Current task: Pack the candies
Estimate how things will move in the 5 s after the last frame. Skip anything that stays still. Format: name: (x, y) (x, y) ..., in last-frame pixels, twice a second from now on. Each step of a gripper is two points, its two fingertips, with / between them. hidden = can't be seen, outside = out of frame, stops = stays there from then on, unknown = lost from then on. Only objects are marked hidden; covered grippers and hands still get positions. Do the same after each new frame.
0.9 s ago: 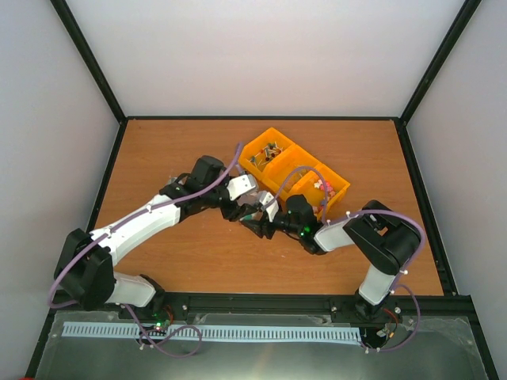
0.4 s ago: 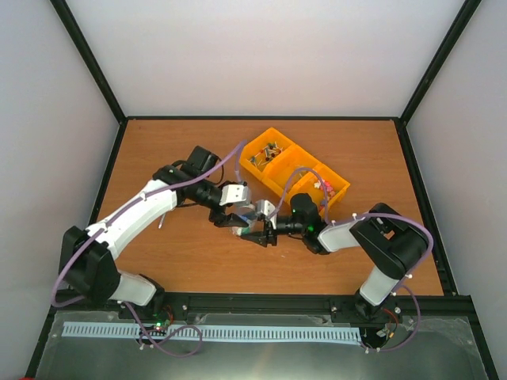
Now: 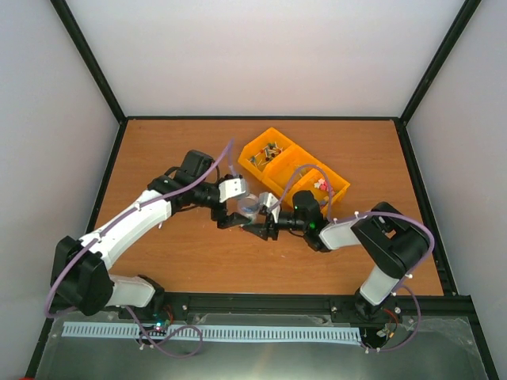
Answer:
clear jar of candies: (247, 212) (250, 202) (250, 202) (247, 205) (242, 215) (243, 214) (247, 202) stops
clear round jar lid: (248, 204) (251, 194) (252, 193) (249, 196) (245, 206) (245, 205) (247, 193) (246, 197) stops
robot's left gripper: (247, 193)/(249, 221) (249, 179)/(260, 204) (249, 182)/(259, 201) (249, 185)/(256, 203) (252, 206)/(246, 227) (249, 200)/(251, 219) (250, 185)/(258, 200) (250, 191)/(252, 209) (248, 195)/(250, 215) (245, 187)/(252, 205) (245, 188)/(252, 207)
robot's right gripper: (243, 227)/(247, 210) (242, 215)/(251, 201) (242, 216)/(251, 202) (241, 216)/(248, 201) (242, 233)/(242, 216) (241, 227)/(246, 201) (238, 213)/(245, 197) (238, 216)/(242, 201) (246, 221)/(252, 194) (260, 208)/(270, 183) (266, 208)/(277, 185)

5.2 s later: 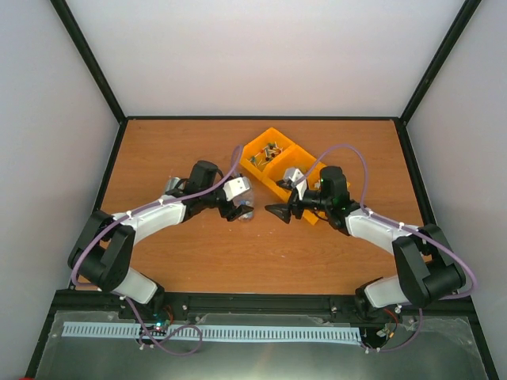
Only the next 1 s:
robot's left gripper: (244, 188)/(252, 209) (242, 173)/(253, 199) (203, 144)/(224, 162)
robot's right gripper: (266, 207)/(277, 184) (270, 180)/(284, 157) (303, 150)/(326, 131)

